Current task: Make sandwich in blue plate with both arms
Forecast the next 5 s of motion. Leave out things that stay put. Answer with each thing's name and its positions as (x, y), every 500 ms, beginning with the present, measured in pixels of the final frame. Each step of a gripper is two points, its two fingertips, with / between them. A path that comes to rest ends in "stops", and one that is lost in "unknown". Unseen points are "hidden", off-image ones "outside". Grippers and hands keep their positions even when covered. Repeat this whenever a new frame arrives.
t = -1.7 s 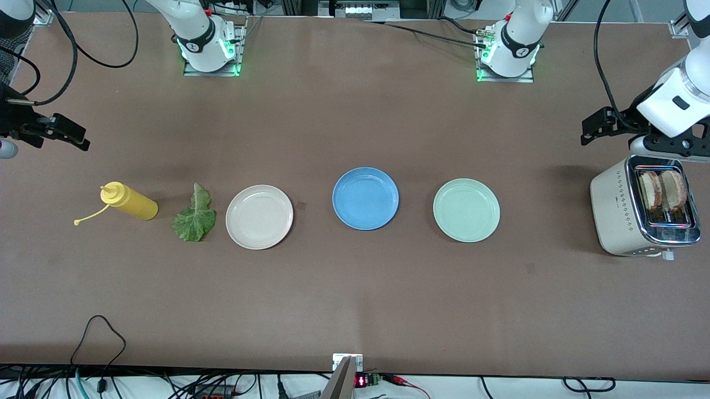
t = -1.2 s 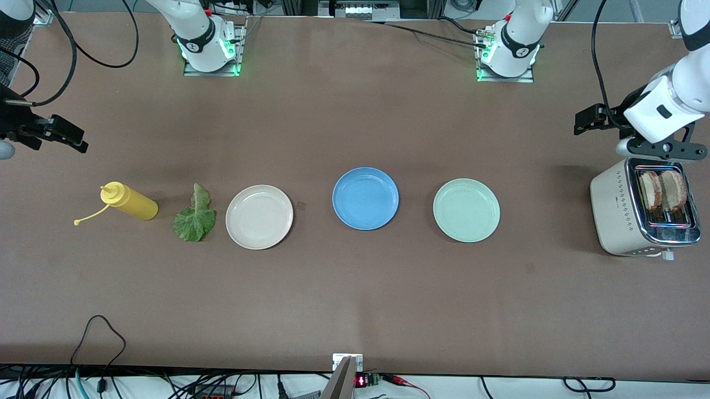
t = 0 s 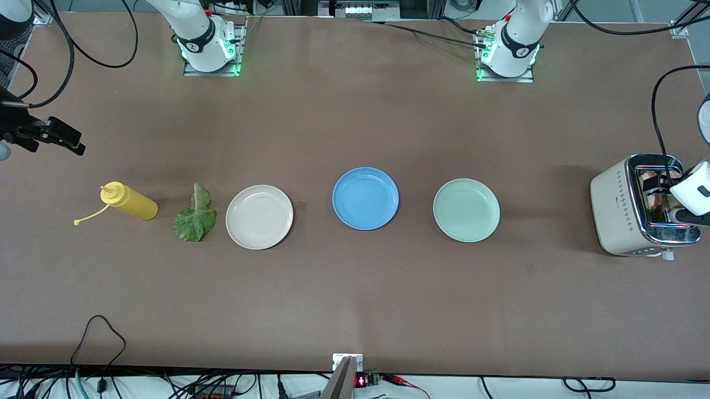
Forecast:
bread slice: (650, 191) (650, 191) (650, 191) (650, 190) (625, 180) (594, 172) (536, 176) (478, 180) (422, 186) (376, 195) (373, 196)
robot's left gripper: (651, 192)/(698, 197) (638, 193)/(677, 197) (647, 190)/(657, 191) (662, 182)/(666, 182) (661, 160)/(666, 161) (607, 162)/(611, 163) (539, 163)/(542, 164) (477, 171)/(480, 172) (433, 183)/(435, 184) (386, 191)/(388, 191) (373, 189)/(375, 189)

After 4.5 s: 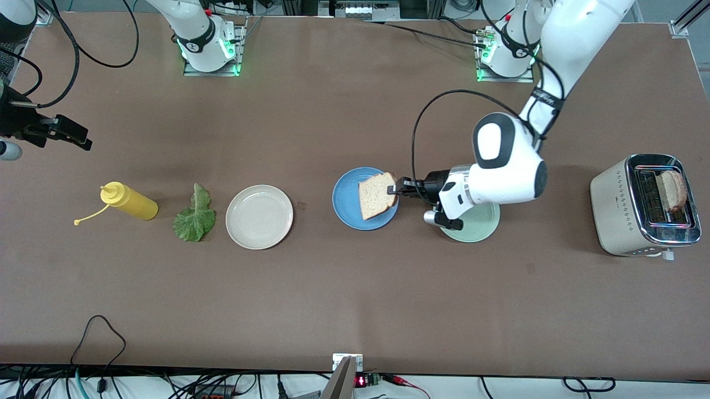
robot's left gripper: (388, 191)/(390, 192) (373, 188)/(375, 189) (368, 187)/(377, 191) (390, 188)/(409, 204) (458, 185)/(479, 207) (538, 169)/(568, 191) (582, 165)/(628, 175) (597, 159)/(644, 164) (595, 157)/(641, 162) (591, 152)/(637, 157) (588, 151)/(632, 158)
robot's right gripper: (45, 144)/(87, 147) (46, 145)/(88, 147) (46, 145)/(88, 148) (55, 150)/(96, 152) (89, 177)/(127, 178) (135, 209)/(169, 208) (170, 221)/(201, 218) (178, 215)/(207, 213) (187, 212)/(205, 211) (194, 211)/(199, 211) (179, 216)/(183, 216)

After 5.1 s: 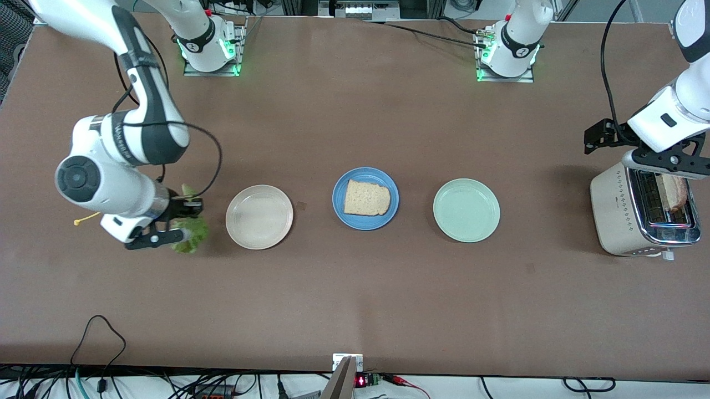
green lettuce leaf: (189, 225) (249, 219) (310, 214) (359, 202) (365, 203) stops
robot's right gripper: (190, 216)/(194, 215) (263, 212)/(265, 210) (316, 206)/(317, 203) (346, 196)/(347, 193) (353, 200)/(353, 197) (356, 204)/(356, 199) (360, 207)/(365, 183) (303, 220)/(324, 192) (206, 242)/(237, 220) (124, 229)/(160, 211) (46, 208)/(75, 182)

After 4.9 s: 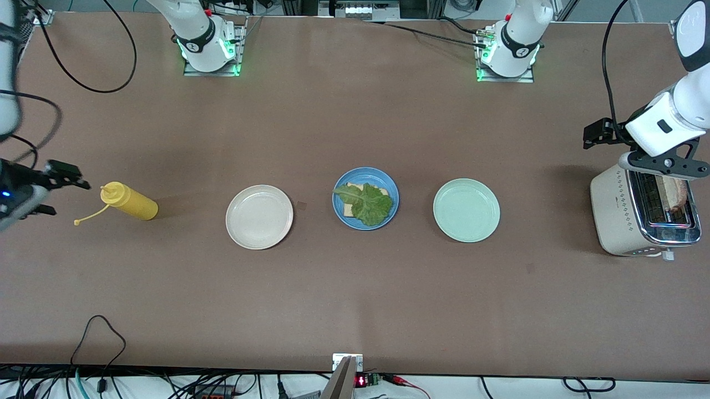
yellow squeeze bottle: (130, 201) (130, 201) (130, 201) (130, 201) (130, 201) (130, 201) (130, 201) (130, 201) (124, 204) (137, 206) (170, 207)
robot's right gripper: (53, 210)/(84, 186) (57, 194)/(75, 164) (77, 190)/(93, 161) (101, 199)/(117, 172) (114, 208)/(129, 180) (124, 213)/(140, 186) (127, 218)/(144, 192) (136, 217)/(147, 200) (138, 216)/(146, 203) (133, 225)/(140, 211) (153, 224)/(159, 209)

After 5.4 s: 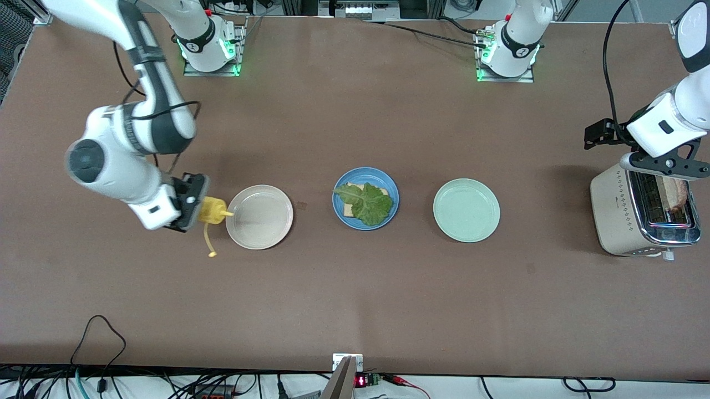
yellow squeeze bottle: (200, 208) (242, 210) (278, 211) (300, 212) (308, 212) (309, 212) (314, 211) (311, 211) (291, 215) (226, 228) (170, 234)
robot's right gripper: (194, 218)/(200, 203) (253, 219)/(254, 204) (286, 226)/(286, 212) (302, 223)/(301, 209) (312, 222)/(309, 209) (308, 224)/(305, 211) (314, 223)/(311, 209) (318, 219)/(315, 206) (299, 230)/(298, 216) (243, 238)/(250, 223) (163, 249)/(171, 233)

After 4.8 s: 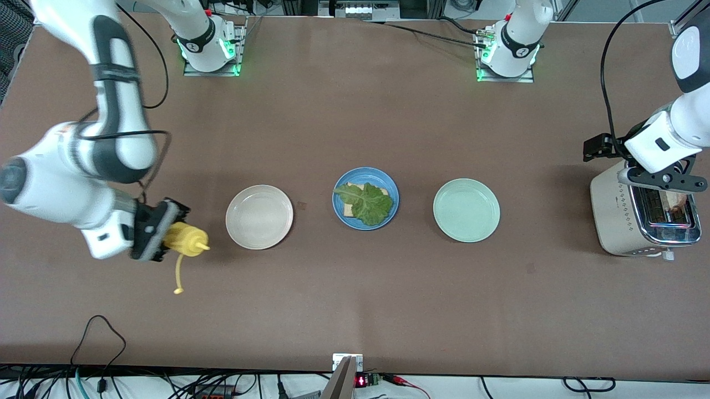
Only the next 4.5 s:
bread slice: (672, 191) (672, 191) (672, 191) (672, 191) (672, 191) (672, 193) (673, 194) (674, 190) (607, 180) (493, 167)
yellow squeeze bottle: (181, 237) (146, 228) (132, 216) (131, 201) (131, 192) stops
robot's left gripper: (586, 158)/(627, 164) (586, 158)/(627, 164) (586, 158)/(627, 164) (588, 158)/(629, 164) (641, 164)/(689, 167) (661, 182)/(705, 187) (660, 182)/(678, 185) (678, 179)/(684, 179) (646, 158)/(653, 160) (498, 146)/(503, 147)
robot's right gripper: (181, 246)/(190, 230) (147, 247)/(155, 231) (144, 222)/(150, 206) (144, 206)/(149, 192) (147, 203)/(152, 189) (149, 202)/(154, 188) (147, 203)/(153, 187) (132, 207)/(144, 180) (120, 200)/(132, 172) (73, 193)/(84, 164)

